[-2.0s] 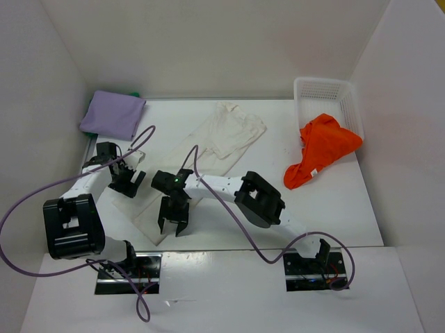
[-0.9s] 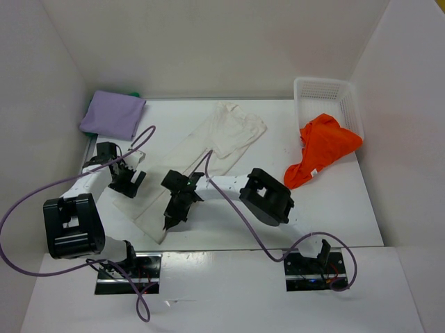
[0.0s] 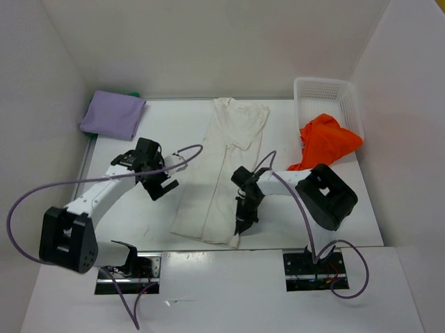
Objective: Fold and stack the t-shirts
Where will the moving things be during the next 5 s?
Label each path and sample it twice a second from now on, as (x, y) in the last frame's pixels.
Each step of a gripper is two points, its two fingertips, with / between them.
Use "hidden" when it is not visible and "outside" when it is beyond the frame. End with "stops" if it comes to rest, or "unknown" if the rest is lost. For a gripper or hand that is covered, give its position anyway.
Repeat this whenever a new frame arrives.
white t-shirt: (224, 171) (231, 173) (231, 173) (231, 173) (231, 173) (232, 163) (233, 151) (234, 146) stops
robot's left gripper: (152, 176)/(162, 195) (185, 198)/(179, 221) (198, 222)/(185, 240) (196, 230)/(190, 236) (195, 233)/(195, 233) (198, 209)/(198, 209) (203, 156)/(203, 156) (208, 145)/(208, 145) (204, 142)/(206, 148) (192, 133)/(196, 151) (200, 174)/(198, 192)
robot's right gripper: (236, 233)/(237, 234) (249, 233)/(262, 236) (249, 233)/(261, 237) (249, 235)/(261, 239) (253, 244)/(257, 245) (249, 222)/(249, 222) (250, 175)/(250, 175) (255, 161)/(255, 161) (257, 152)/(263, 156) (258, 169)/(267, 173) (254, 189)/(264, 195)

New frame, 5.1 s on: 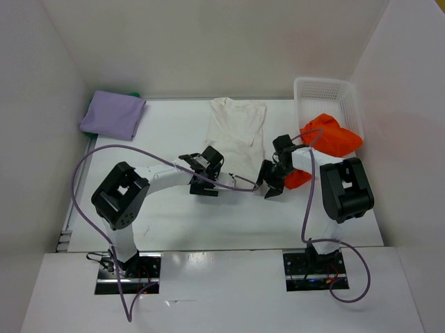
white t-shirt: (234, 146) (234, 144) (230, 150) (221, 164) (220, 175) (219, 180) (222, 171) (224, 162) (225, 159) stops
robot's left gripper: (201, 172)/(199, 190) (203, 179)/(203, 179) (202, 184)/(202, 184) (191, 213)/(191, 213) (184, 202)/(184, 202) (195, 158)/(195, 158) (204, 143)/(204, 143) (208, 133)/(208, 133) (210, 109)/(220, 117) (211, 111)/(217, 119) (203, 130)/(211, 138)
robot's right gripper: (253, 190)/(264, 196) (255, 191)/(255, 192) (256, 191)/(256, 191) (252, 215)/(252, 215) (246, 220)/(246, 220) (251, 180)/(251, 180) (254, 166)/(254, 166) (256, 155)/(256, 155) (261, 130)/(265, 135) (246, 144)/(246, 144) (262, 151)/(262, 151)

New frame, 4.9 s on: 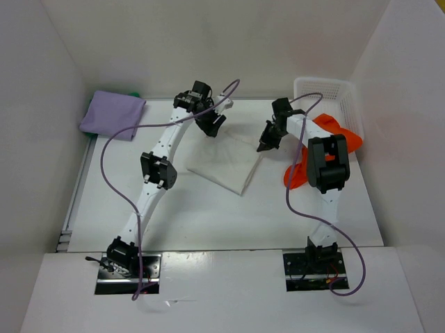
white t-shirt: (225, 159) (225, 159) (225, 159) (225, 159) (226, 163) (226, 169) (223, 173) stops
robot's left gripper: (209, 127)/(216, 136) (193, 115)/(204, 125) (169, 77)/(182, 113) (187, 157)/(201, 168) (189, 155)/(205, 162) (196, 177)/(199, 178) (185, 179)/(197, 191) (185, 141)/(197, 149) (193, 146)/(199, 149) (177, 140)/(192, 146) (189, 170)/(203, 176)
robot's right gripper: (258, 150)/(258, 150) (267, 141)/(267, 141) (285, 132)/(285, 132) (277, 154)/(280, 155) (274, 162)/(276, 163) (273, 164)/(276, 165) (256, 174)/(264, 177) (242, 188)/(253, 192) (242, 194)/(248, 197) (243, 190)/(253, 194) (248, 180)/(257, 183)

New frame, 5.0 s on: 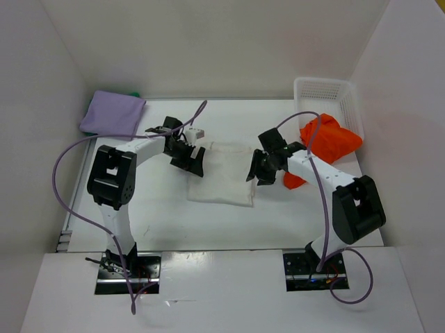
white t-shirt: (222, 173) (231, 178) (222, 171) (170, 137) (149, 125) (127, 117) (119, 116) stops
orange t-shirt: (321, 148) (321, 148) (321, 148) (321, 148) (321, 148) (321, 148) (321, 148) (321, 148) (321, 148) (321, 150) (327, 118)
robot's left gripper: (189, 170)/(203, 176) (208, 173)/(213, 174) (205, 169)/(205, 169) (156, 119)/(156, 119) (130, 109)/(130, 109) (107, 96)/(107, 96) (88, 103)/(97, 106) (70, 103)/(92, 108) (119, 61)/(135, 81) (182, 141)/(195, 153) (172, 123)/(189, 138)
robot's right gripper: (248, 180)/(257, 183) (259, 170)/(268, 174) (265, 168)/(274, 173) (275, 158)/(284, 164) (279, 157)/(287, 162) (279, 158)/(287, 164) (277, 159)/(287, 165) (277, 159)/(287, 165) (304, 142)/(324, 154) (301, 156)/(317, 165) (326, 126)/(326, 126)

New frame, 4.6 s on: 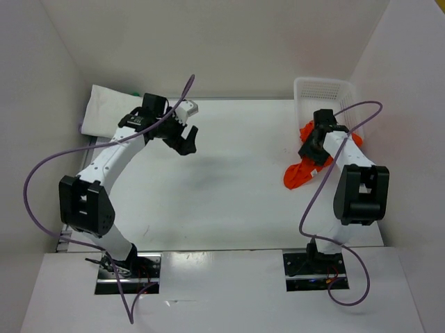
orange t-shirt: (321, 151) (329, 110) (302, 118) (226, 138) (197, 142) (197, 142) (196, 142) (219, 163) (216, 167) (214, 169) (213, 171)
robot's left gripper: (181, 138)/(195, 150) (171, 123)/(188, 137) (114, 116)/(137, 122) (108, 116)/(131, 120) (149, 136)/(167, 147) (175, 163)/(189, 175) (186, 171)/(186, 171) (149, 149)/(149, 149) (139, 159)/(139, 159) (136, 131)/(151, 145) (147, 177)/(154, 183)
robot's right gripper: (304, 159)/(313, 164) (334, 105)/(334, 105) (331, 22)/(331, 22) (220, 100)/(221, 100) (240, 127)/(254, 129) (215, 159)/(231, 161) (221, 158)/(221, 158) (279, 140)/(279, 140) (282, 153)/(282, 153) (270, 133)/(284, 137) (268, 169)/(280, 173)

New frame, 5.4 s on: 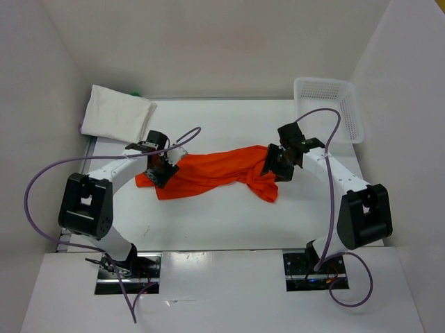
orange t-shirt: (211, 173) (211, 173) (211, 172) (211, 165) (212, 120) (203, 136) (198, 152) (197, 92) (209, 119) (219, 160) (215, 168)
robot's left gripper: (156, 179)/(164, 187) (162, 187)/(162, 187) (158, 173)/(158, 173) (152, 174)/(152, 174) (110, 98)/(110, 98) (98, 116)/(98, 116) (115, 180)/(115, 180) (108, 66)/(108, 66) (124, 102)/(124, 102) (138, 189)/(138, 189) (130, 203)/(130, 203)
robot's right gripper: (261, 175)/(274, 180) (260, 176)/(274, 181) (263, 182)/(278, 187) (269, 198)/(269, 198) (304, 70)/(304, 70) (290, 142)/(290, 142) (275, 193)/(275, 193) (280, 57)/(280, 57) (291, 77)/(291, 77) (271, 204)/(271, 204) (263, 222)/(263, 222)

